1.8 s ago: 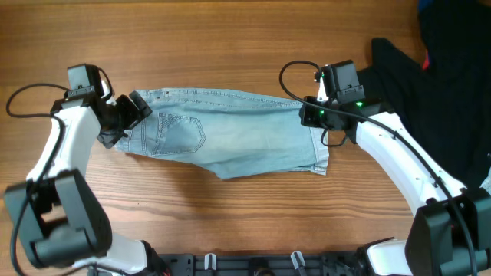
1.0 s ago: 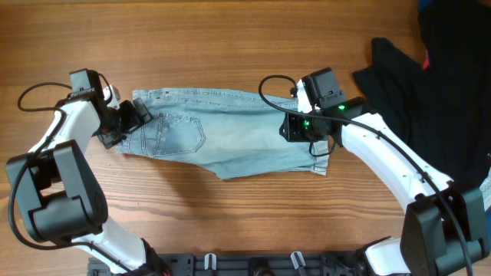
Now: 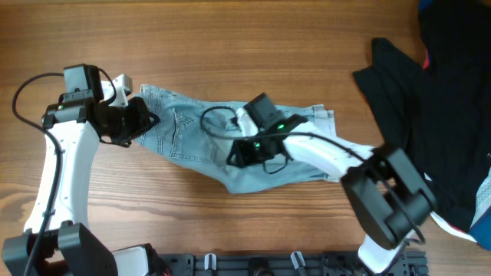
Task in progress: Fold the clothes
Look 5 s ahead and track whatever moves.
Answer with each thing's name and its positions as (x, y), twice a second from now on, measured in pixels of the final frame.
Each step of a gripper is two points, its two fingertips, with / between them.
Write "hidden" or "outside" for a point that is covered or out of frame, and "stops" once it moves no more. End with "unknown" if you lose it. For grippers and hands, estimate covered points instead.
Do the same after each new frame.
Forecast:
light blue denim shorts: (234, 142) (215, 147) (245, 157) (252, 161) (258, 164) (263, 167) (263, 167) (263, 158) (260, 156) (252, 162) (252, 166)
robot's left gripper: (156, 121)/(157, 120) (148, 104)/(149, 103) (195, 121)/(197, 120) (230, 129)/(232, 129) (262, 138)/(274, 137) (226, 136)/(240, 132) (222, 150)/(239, 146) (219, 180)/(231, 177) (195, 123)/(216, 116) (202, 179)/(203, 178) (188, 158)/(220, 144)
robot's right gripper: (228, 163)/(234, 162) (201, 167)/(207, 165) (297, 159)/(306, 161) (301, 167)/(308, 168) (300, 167)/(308, 168) (301, 141)/(307, 141) (294, 186)/(303, 188) (291, 158)/(299, 161) (308, 140)/(317, 142) (296, 161)/(307, 164) (304, 145)/(317, 146)

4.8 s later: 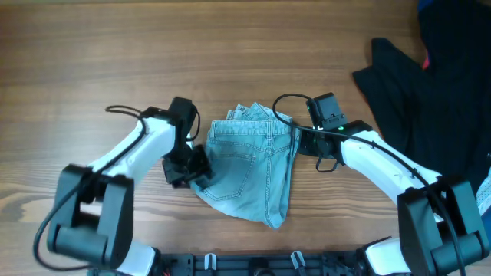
light blue denim shorts: (250, 163) (257, 171) (262, 175) (217, 131) (132, 94) (129, 94) (113, 95) (101, 97) (98, 98) (95, 97) (88, 94)
robot's left gripper: (192, 188)/(209, 181) (206, 135)/(235, 129) (245, 148)/(257, 149) (185, 119)/(186, 118) (73, 78)/(103, 59) (177, 72)/(207, 64) (155, 129)/(187, 115) (145, 111)/(176, 100) (134, 86)/(165, 78) (97, 89)/(128, 77) (135, 68)/(167, 61)
robot's right gripper: (303, 144)/(316, 146) (304, 146)/(318, 148) (305, 147)/(318, 149) (307, 152)/(320, 154) (308, 156)/(322, 158) (309, 159)/(323, 160) stops

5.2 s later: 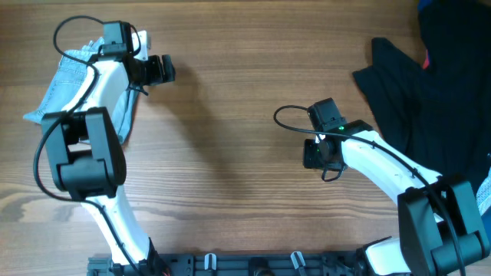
light blue denim shorts: (86, 94) (60, 95) (41, 96) stops
robot's left gripper: (144, 75)/(175, 70) (97, 92)/(130, 84) (88, 72)/(119, 61) (174, 86)/(204, 83) (171, 110)/(209, 109) (137, 123)/(182, 122) (135, 134)/(179, 133) (143, 135)/(185, 134) (139, 169)/(180, 169) (140, 192)/(180, 192) (140, 192)/(180, 192)
robot's right gripper: (308, 161)/(322, 162) (309, 163)/(323, 164) (308, 165)/(322, 166) (282, 140)/(314, 144) (295, 97)/(332, 97) (325, 110)/(368, 114) (356, 121)/(401, 127) (351, 121)/(396, 126) (382, 129)/(428, 138) (352, 172)/(391, 180) (348, 143)/(392, 137)

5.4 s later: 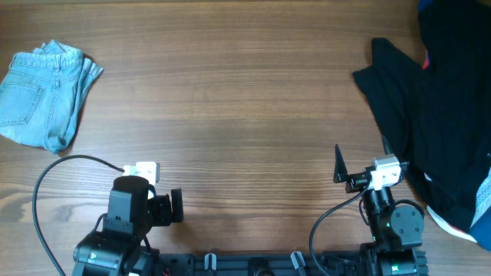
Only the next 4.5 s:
robot's left gripper: (140, 192)/(180, 192) (140, 192)/(180, 192) (139, 191)/(179, 191) (139, 145)/(179, 150) stops

